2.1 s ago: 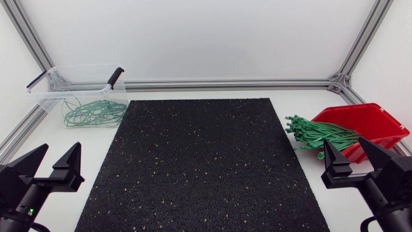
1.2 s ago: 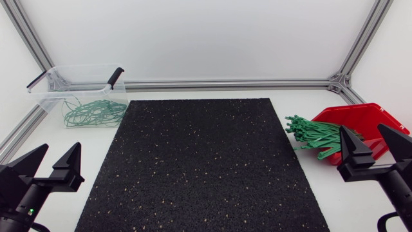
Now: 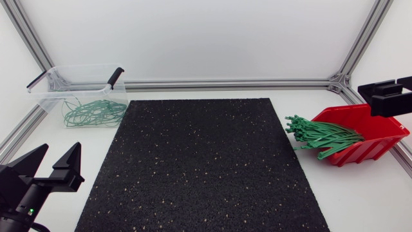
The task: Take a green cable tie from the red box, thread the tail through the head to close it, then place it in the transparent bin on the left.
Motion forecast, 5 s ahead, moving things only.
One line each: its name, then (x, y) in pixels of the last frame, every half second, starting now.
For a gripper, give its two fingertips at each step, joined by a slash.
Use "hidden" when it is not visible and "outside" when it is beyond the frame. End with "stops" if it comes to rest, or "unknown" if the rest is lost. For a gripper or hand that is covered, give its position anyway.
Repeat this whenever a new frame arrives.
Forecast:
green cable tie: (344, 146) (344, 146) (344, 146) (344, 146) (344, 146) (344, 146) (344, 145) (344, 144) (345, 144) (349, 142) (352, 124)
robot's right gripper: (354, 89)/(399, 81) (344, 121)/(368, 101) (350, 148)/(354, 118) (348, 174)/(339, 144) (336, 183)/(327, 156) (330, 184)/(321, 158) (328, 176)/(322, 155) (328, 164)/(326, 156) (327, 157)/(327, 155) (332, 145)/(332, 144) (331, 112)/(331, 112)

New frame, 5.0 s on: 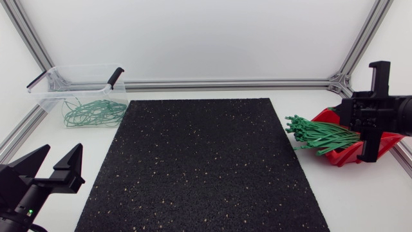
green cable tie: (352, 124) (348, 124) (327, 153) (285, 177) (245, 182) (227, 183) (208, 184) (205, 179) stops
robot's left gripper: (50, 145)/(85, 144) (36, 141)/(70, 139) (37, 129)/(69, 126) (81, 118)/(103, 129) (138, 131)/(143, 144) (166, 126)/(168, 138) (191, 120)/(194, 123) (198, 127)/(199, 130) (202, 130)/(203, 132) (201, 130)/(202, 131) (199, 127)/(199, 128)
robot's right gripper: (331, 112)/(331, 112) (339, 72)/(339, 72) (307, 118)/(307, 118) (258, 144)/(258, 144) (222, 150)/(222, 150) (197, 143)/(197, 143) (194, 147)/(194, 147) (193, 139)/(193, 139) (192, 137)/(192, 137) (192, 139)/(192, 139) (194, 144)/(194, 144)

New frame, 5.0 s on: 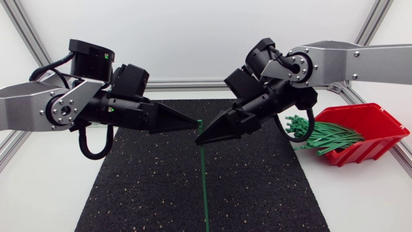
green cable tie: (204, 182) (205, 181) (204, 180) (204, 180) (203, 179) (203, 178) (203, 177) (202, 175) (202, 172) (199, 169) (198, 168)
robot's left gripper: (199, 127)/(199, 128) (203, 127)/(203, 128) (205, 129)/(206, 130) (206, 130)/(206, 130) (204, 128)/(204, 128) (204, 127)/(204, 128) (203, 127)/(204, 128) (206, 128)/(207, 130) (205, 120)/(206, 121) (205, 116)/(206, 117) (203, 113)/(204, 113)
robot's right gripper: (194, 144)/(194, 144) (194, 142)/(194, 142) (194, 141)/(194, 141) (195, 145)/(195, 144) (195, 150)/(195, 149) (195, 149)/(195, 149) (197, 147)/(197, 147) (196, 144)/(196, 144) (197, 140)/(197, 140) (196, 134)/(196, 134) (195, 131)/(195, 131)

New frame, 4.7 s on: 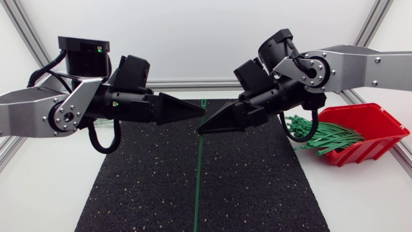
green cable tie: (198, 168) (198, 168) (197, 167) (197, 167) (197, 168) (190, 168) (177, 166) (172, 164) (166, 161) (168, 163) (166, 160)
robot's left gripper: (204, 114)/(205, 115) (203, 112)/(204, 113) (204, 114)/(205, 114) (205, 113)/(205, 114) (205, 115)/(205, 115) (202, 111)/(202, 111) (182, 110)/(182, 110) (170, 104)/(170, 104) (170, 100)/(170, 100) (175, 104)/(175, 104) (165, 101)/(165, 100)
robot's right gripper: (195, 132)/(195, 132) (195, 131)/(195, 131) (195, 131)/(195, 131) (194, 131)/(194, 131) (194, 131)/(194, 131) (192, 140)/(193, 137) (214, 164)/(220, 142) (225, 183)/(228, 153) (220, 166)/(222, 126) (210, 168)/(198, 135) (184, 182)/(167, 163)

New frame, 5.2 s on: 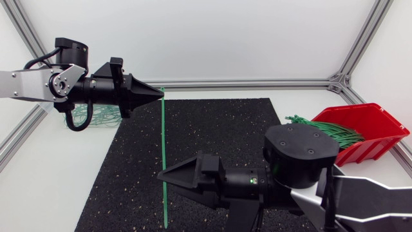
green cable tie: (164, 157) (164, 151) (169, 151) (169, 151) (171, 152) (174, 152) (177, 151) (177, 153) (173, 161) (174, 165) (179, 167)
robot's left gripper: (164, 96)/(165, 96) (166, 94)/(166, 94) (171, 93)/(171, 93) (173, 93)/(173, 93) (176, 94)/(176, 94) (176, 95)/(176, 95) (177, 105)/(177, 105) (176, 109)/(176, 108) (172, 109)/(172, 109) (172, 110)/(172, 110) (171, 116)/(171, 115)
robot's right gripper: (173, 189)/(156, 174) (162, 199)/(148, 189) (167, 193)/(161, 188) (168, 190)/(166, 188) (168, 189)/(167, 188) (173, 181)/(173, 180) (170, 180)/(170, 180) (175, 190)/(175, 190) (168, 214)/(168, 214) (178, 194)/(178, 194) (175, 173)/(175, 173)

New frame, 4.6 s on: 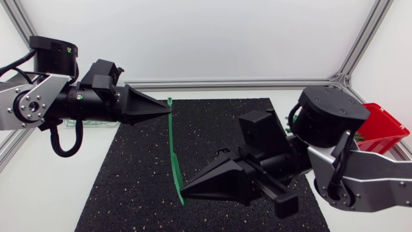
green cable tie: (175, 169) (180, 167) (186, 165) (200, 162) (204, 135) (208, 116) (203, 109) (196, 106) (193, 109) (190, 109) (185, 109)
robot's left gripper: (172, 112)/(172, 112) (170, 116)/(170, 116) (174, 115)/(174, 115) (194, 116)/(195, 116) (184, 94)/(184, 94) (188, 68)/(189, 68) (192, 64)/(192, 64) (183, 65)/(183, 65) (181, 70)/(182, 70) stops
robot's right gripper: (179, 194)/(179, 194) (173, 160)/(173, 160) (173, 168)/(173, 168) (177, 132)/(177, 132) (173, 75)/(173, 75) (178, 69)/(178, 69) (166, 65)/(166, 65) (168, 64)/(168, 64) (166, 65)/(166, 65) (162, 62)/(162, 62) (160, 62)/(160, 62)

